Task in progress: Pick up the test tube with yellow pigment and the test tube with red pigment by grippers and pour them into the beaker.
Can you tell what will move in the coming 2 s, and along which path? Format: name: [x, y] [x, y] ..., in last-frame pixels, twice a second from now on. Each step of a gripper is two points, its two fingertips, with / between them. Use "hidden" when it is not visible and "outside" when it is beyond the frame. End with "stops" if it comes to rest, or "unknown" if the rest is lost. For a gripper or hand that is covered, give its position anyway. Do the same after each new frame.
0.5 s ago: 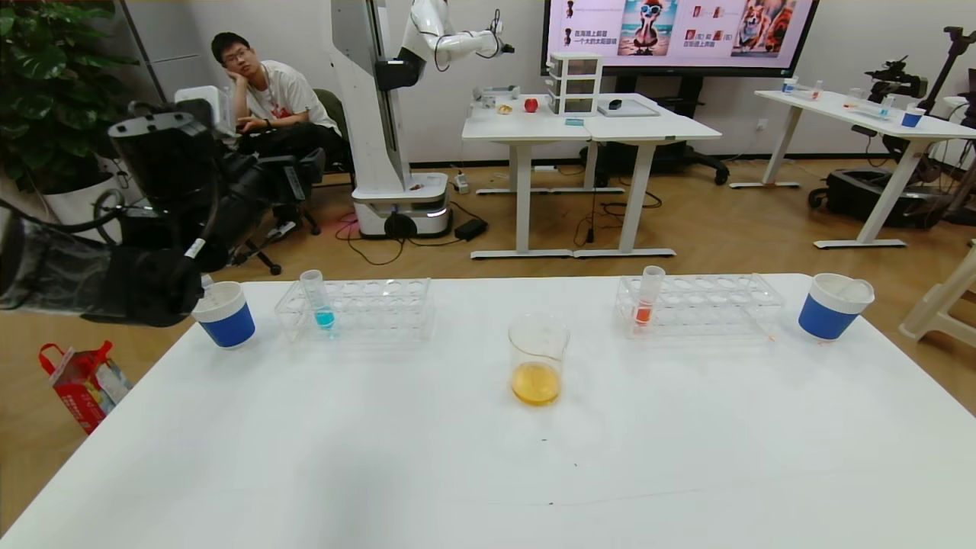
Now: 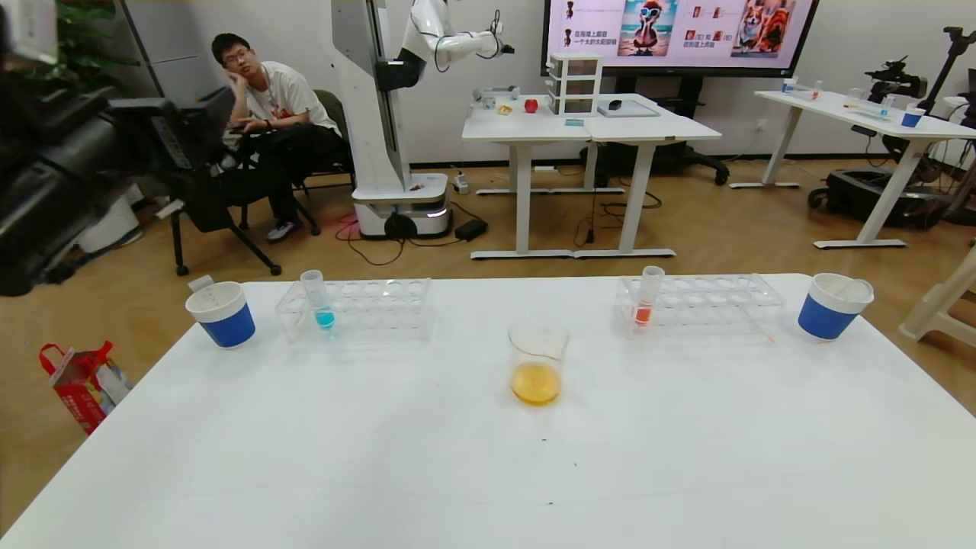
robot's left gripper: [128, 101]/[234, 97] outside/[2, 123] outside outside outside

